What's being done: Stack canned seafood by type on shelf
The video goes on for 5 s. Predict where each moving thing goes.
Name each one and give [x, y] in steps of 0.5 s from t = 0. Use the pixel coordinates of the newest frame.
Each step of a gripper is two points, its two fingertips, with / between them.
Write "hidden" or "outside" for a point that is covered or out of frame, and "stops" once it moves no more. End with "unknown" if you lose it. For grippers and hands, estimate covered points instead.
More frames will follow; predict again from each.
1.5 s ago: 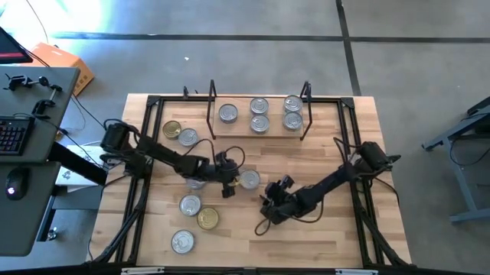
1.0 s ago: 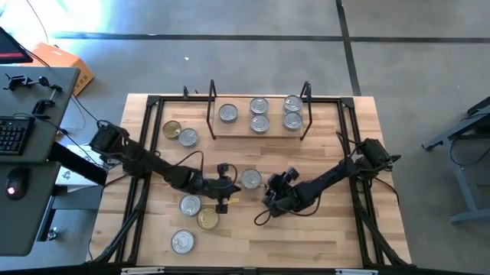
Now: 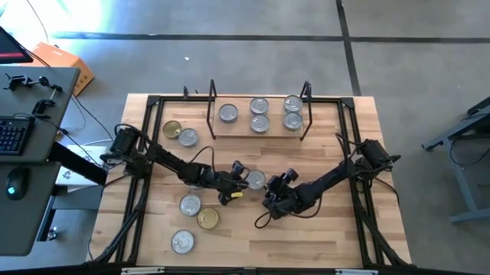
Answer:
silver can: [255, 180] [253, 184] [251, 189] [246, 185] [239, 154] [235, 140] [232, 132] [229, 123] stops
robot's left gripper: [248, 185]/[246, 188] [249, 204]/[248, 207] [249, 197]/[246, 203] [244, 196]/[244, 196] [241, 162]/[241, 162] [235, 143]/[235, 143] [234, 139]/[234, 139] [233, 133]/[233, 133] [232, 129]/[233, 132] [240, 144]/[241, 149] [205, 184]/[205, 187]
robot's right gripper: [265, 186]/[272, 177] [264, 187]/[271, 177] [263, 187]/[270, 178] [268, 196]/[275, 185] [269, 195]/[276, 185] [268, 194]/[276, 183] [268, 194]/[276, 183] [268, 194]/[276, 183] [268, 194]/[276, 183] [266, 194]/[273, 183] [251, 196]/[257, 185]

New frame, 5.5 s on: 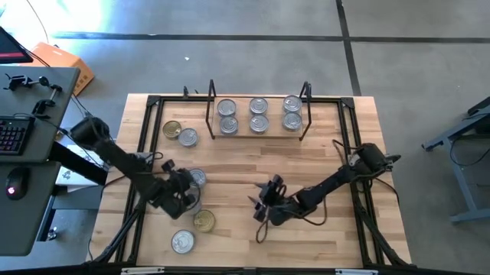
silver can with blue label: [195, 179] [223, 186] [230, 188] [232, 189] [234, 190] [237, 191] [241, 193] [248, 186] [269, 116] hidden hidden
robot's left gripper: [192, 175]/[193, 177] [229, 191]/[229, 191] [227, 200]/[227, 201] [231, 196]/[229, 202] [234, 200]/[234, 201] [243, 201]/[243, 201] [244, 201]/[244, 201] [232, 188]/[232, 189] [231, 192]/[231, 193] stops
robot's right gripper: [248, 196]/[254, 185] [254, 197]/[259, 184] [243, 210]/[246, 197] [242, 210]/[245, 196] [247, 213]/[246, 200] [248, 208]/[245, 196] [245, 204]/[245, 192] [248, 192]/[250, 186] [270, 115]/[273, 109] [285, 100]/[288, 95] [281, 105]/[284, 100]

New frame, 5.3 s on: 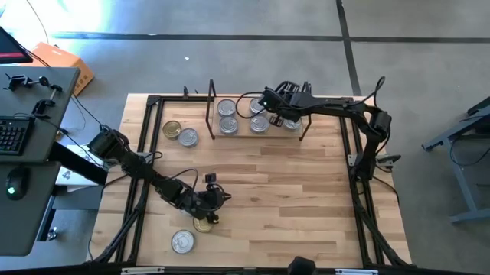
silver can: [190, 205] [190, 205] [190, 205] [190, 205] hidden [192, 203] [198, 200] [206, 190] [213, 183] [223, 174] [223, 174]
robot's left gripper: [231, 196]/[231, 197] [232, 196]/[232, 197] [232, 196]/[232, 197] [232, 196]/[232, 197] [214, 199]/[214, 199] [195, 194]/[195, 194] [207, 192]/[207, 192] [200, 194]/[200, 194] [210, 183]/[210, 183] [218, 177]/[218, 177] [225, 187]/[225, 189]
robot's right gripper: [280, 104]/[282, 99] [283, 99]/[286, 94] [280, 106]/[284, 98] [280, 104]/[284, 96] [261, 139]/[264, 132] [252, 197]/[254, 190] [254, 191]/[258, 185] [248, 189]/[251, 183] [231, 184]/[235, 175] [238, 174]/[244, 167] [242, 196]/[244, 187]

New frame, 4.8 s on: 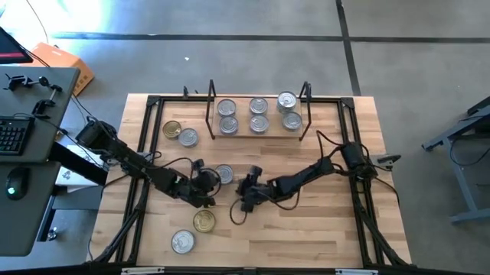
silver can: [223, 174] [224, 174] [229, 174] [234, 178] hidden hidden hidden hidden hidden hidden [226, 105]
robot's left gripper: [221, 179]/[221, 179] [227, 180]/[227, 188] [232, 182]/[232, 183] [236, 184]/[236, 184] [238, 140]/[238, 140] [230, 108]/[230, 108] [228, 107]/[229, 109] [227, 102]/[229, 107] [229, 104]/[229, 104] [230, 103]/[230, 103] [218, 116]/[218, 116]
robot's right gripper: [239, 194]/[241, 185] [244, 197]/[246, 188] [267, 200]/[269, 191] [277, 202]/[282, 194] [277, 201]/[281, 193] [276, 200]/[281, 191] [276, 200]/[281, 191] [275, 198]/[280, 190] [268, 186]/[274, 179] [267, 187]/[273, 180] [247, 192]/[250, 183]

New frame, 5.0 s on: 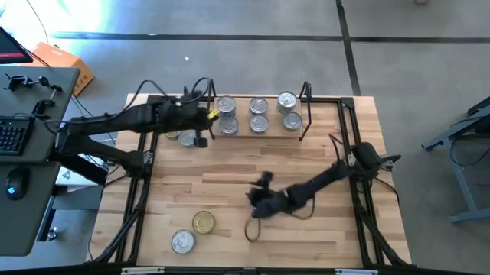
gold can with green label: [203, 222] [203, 222] [203, 222] [205, 222] [213, 221] [223, 215] [234, 189] [235, 187] [238, 182] stops
robot's left gripper: [218, 116]/[218, 116] [218, 124]/[218, 124] [218, 145]/[218, 145] [193, 220]/[193, 220] [210, 219]/[210, 219] [220, 211]/[220, 211] [231, 183]/[231, 183] [221, 202]/[221, 202] [216, 177]/[216, 177] [234, 191]/[233, 194] [243, 187]/[242, 192]
robot's right gripper: [247, 192]/[250, 183] [231, 181]/[230, 172] [229, 184]/[228, 173] [226, 205]/[225, 191] [222, 204]/[223, 191] [235, 210]/[237, 197] [240, 200]/[244, 188] [246, 185]/[252, 174] [256, 206]/[257, 194] [260, 195]/[261, 183] [263, 190]/[264, 178]

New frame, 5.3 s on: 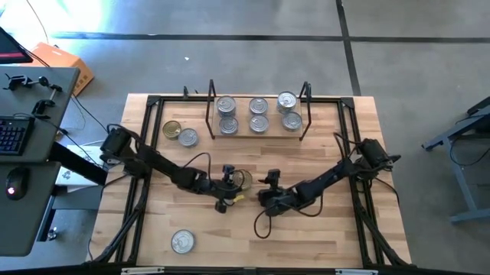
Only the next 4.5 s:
gold can with green label: [241, 180] [242, 181] [242, 182] [242, 184] [241, 186] [241, 187] [242, 188] [236, 192] [235, 191] [248, 169]
robot's left gripper: [242, 189]/[242, 189] [243, 189]/[243, 189] [245, 188]/[245, 188] [249, 188]/[248, 194] [247, 178]/[246, 189] [246, 180]/[245, 190] [242, 183]/[242, 189] [234, 194]/[233, 201] [236, 186]/[235, 194] [240, 167]/[242, 178]
robot's right gripper: [258, 193]/[258, 181] [251, 193]/[249, 182] [247, 186]/[246, 175] [254, 187]/[254, 182] [249, 189]/[251, 183] [248, 194]/[249, 188] [256, 194]/[258, 182] [252, 205]/[255, 192] [238, 199]/[241, 185] [249, 180]/[251, 174]

